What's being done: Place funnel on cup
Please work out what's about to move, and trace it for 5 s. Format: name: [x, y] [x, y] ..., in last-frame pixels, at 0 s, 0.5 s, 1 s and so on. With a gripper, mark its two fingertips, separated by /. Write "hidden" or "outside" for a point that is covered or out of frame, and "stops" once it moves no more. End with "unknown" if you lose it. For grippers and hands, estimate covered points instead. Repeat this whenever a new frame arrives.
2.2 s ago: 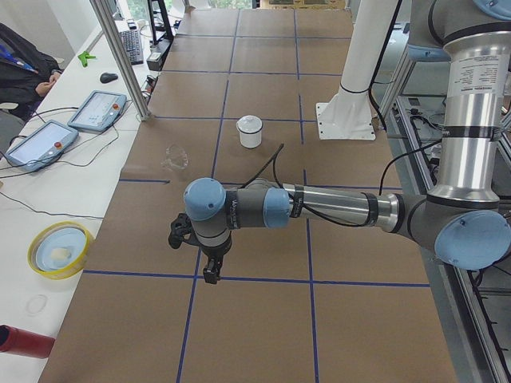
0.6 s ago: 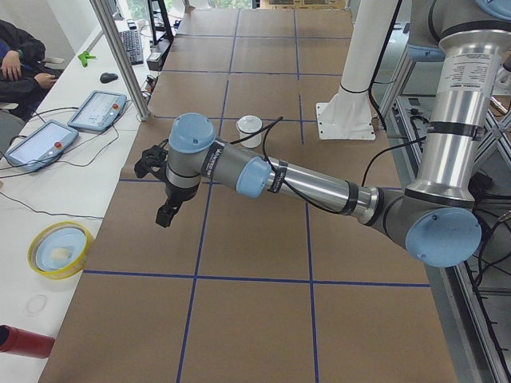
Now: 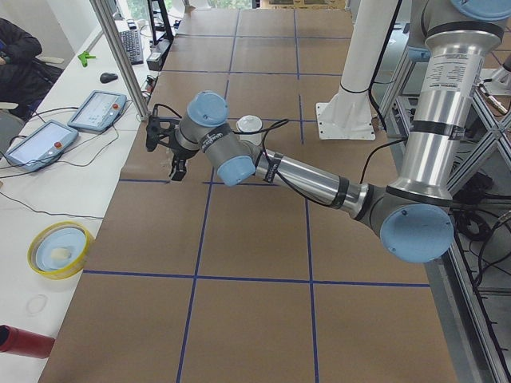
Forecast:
robot's left gripper: [171, 175]/[174, 149] [178, 137]/[168, 114] [194, 122]/[183, 104] [222, 118]/[216, 101] [236, 121]/[234, 106] [244, 126]/[244, 112] [246, 126]/[245, 113] [247, 126]/[247, 115] [249, 126]/[249, 115] [252, 120]/[252, 115] [252, 116]/[252, 110]

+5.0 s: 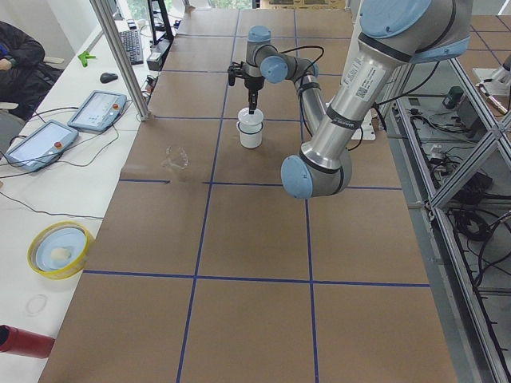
white round lid: [251, 116] [262, 137] [267, 151] [268, 160] [269, 167] stops
robot's left gripper: [251, 115]/[251, 110] [262, 132]/[262, 127] [269, 159]/[269, 153] [269, 165]/[270, 159] [269, 165]/[270, 159] [259, 154]/[261, 139] [231, 129]/[224, 111] [208, 132]/[194, 116] [192, 147]/[177, 133] [178, 155]/[161, 142] [176, 156]/[161, 144]

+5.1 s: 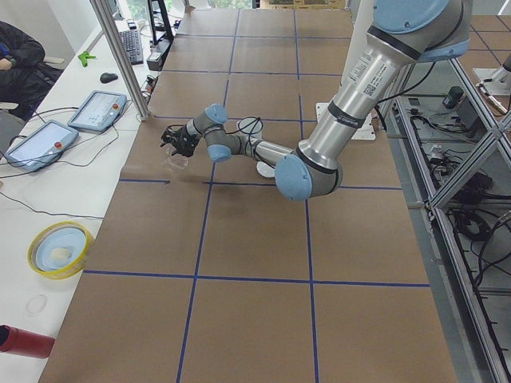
clear funnel: [176, 159] [176, 159] [176, 159] [180, 144] [187, 122] [202, 113] [221, 111] [240, 109] [243, 113] [246, 117] [249, 121]
robot's left gripper: [175, 156]/[161, 144] [171, 154]/[163, 147] [171, 154]/[164, 148] [168, 145]/[167, 145] [175, 115]/[174, 114] [200, 96]/[200, 95] [231, 95]/[231, 95] [238, 100]/[238, 99] [242, 104]/[242, 104] [246, 109]/[246, 108] [247, 112]/[247, 111]

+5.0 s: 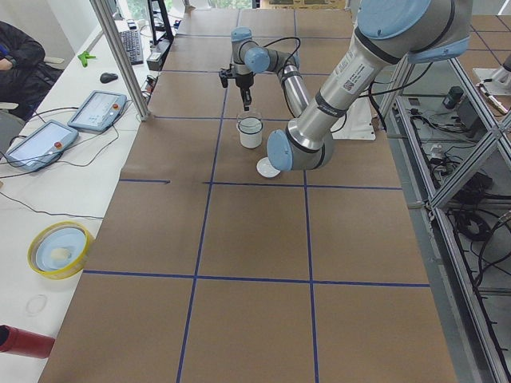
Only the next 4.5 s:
robot's left gripper: [247, 111]/[247, 111] [247, 114]/[247, 114] [249, 115]/[248, 114] [250, 112]/[249, 101] [223, 117]/[227, 102] [180, 183]/[195, 165] [204, 274]/[217, 246] [223, 291]/[231, 261] [224, 287]/[231, 256] [224, 285]/[230, 254]

